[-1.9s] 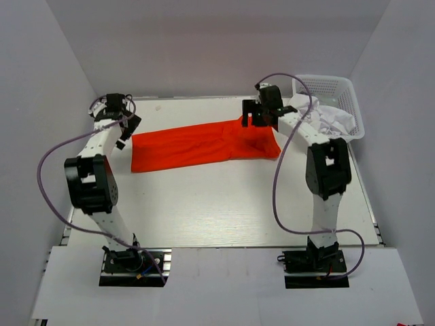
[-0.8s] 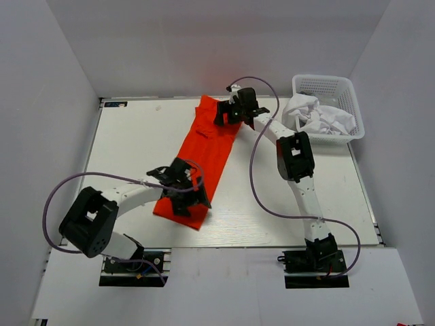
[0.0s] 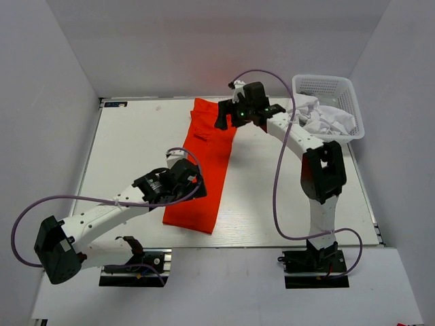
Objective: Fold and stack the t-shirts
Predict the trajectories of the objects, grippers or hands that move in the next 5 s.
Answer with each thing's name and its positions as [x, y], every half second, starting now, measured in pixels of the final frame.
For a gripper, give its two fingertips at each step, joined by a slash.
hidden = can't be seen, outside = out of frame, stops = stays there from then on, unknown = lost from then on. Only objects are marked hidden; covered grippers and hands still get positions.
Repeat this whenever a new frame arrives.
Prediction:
red t-shirt: [203, 166] [203, 165] [214, 156] [215, 156] [215, 156] [215, 156] [215, 156] [215, 144] [215, 135] stops
robot's left gripper: [183, 195]/[205, 191] [171, 205]/[192, 199] [176, 214]/[198, 211] [176, 211]/[197, 207] [180, 208]/[193, 205] [189, 208]/[192, 208] [193, 209]/[193, 209] [196, 171]/[196, 171] [195, 139]/[195, 139] [196, 139]/[196, 139] [189, 129]/[201, 124]
robot's right gripper: [214, 126]/[230, 122] [203, 161]/[219, 157] [214, 149]/[230, 146] [231, 192]/[248, 188] [225, 220]/[240, 218] [228, 217]/[234, 216] [232, 213]/[232, 213] [229, 171]/[229, 171] [233, 144]/[233, 144] [233, 140]/[233, 140] [232, 131]/[241, 131]

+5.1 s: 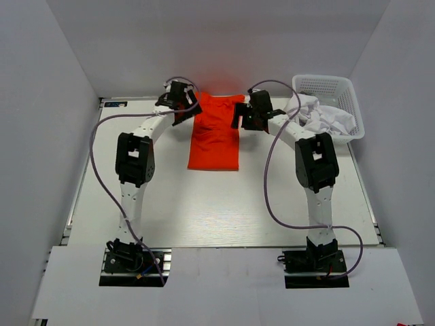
red t-shirt: [216, 132] [216, 132] [216, 132] [216, 133] [212, 145] [213, 167] [213, 168] [213, 161] stops
robot's left gripper: [181, 121]/[198, 113] [174, 155]/[192, 148] [184, 169]/[196, 164] [193, 166]/[193, 166] [193, 180]/[193, 180] [192, 183]/[192, 183] [187, 164]/[187, 164] [185, 139]/[185, 139] [177, 137]/[195, 127] [175, 154]/[195, 147] [180, 163]/[198, 159]
robot's right gripper: [232, 126]/[249, 127] [230, 152]/[246, 152] [226, 166]/[241, 168] [234, 167]/[235, 167] [238, 174]/[238, 174] [243, 184]/[243, 184] [237, 164]/[237, 164] [234, 140]/[234, 140] [229, 129]/[242, 131] [236, 142]/[251, 142] [241, 154]/[256, 154]

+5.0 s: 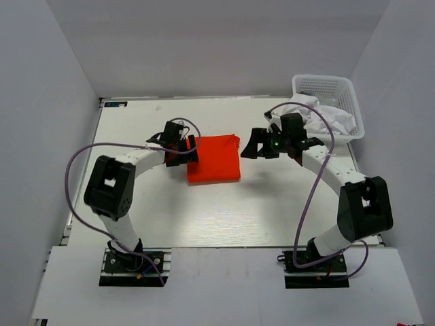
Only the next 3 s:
red t-shirt: [213, 159] [212, 158] [180, 142] [146, 126] [126, 122] stops
robot's left gripper: [180, 163]/[198, 160] [192, 157]/[192, 157] [161, 132]/[161, 132] [119, 119]/[119, 119] [107, 114]/[108, 114] [92, 108]/[112, 106] [138, 147]/[157, 140]
robot's right gripper: [241, 154]/[256, 154] [246, 161]/[262, 160] [247, 162]/[263, 161] [247, 147]/[264, 146] [247, 145]/[265, 145] [247, 146]/[265, 145] [251, 158]/[268, 157]

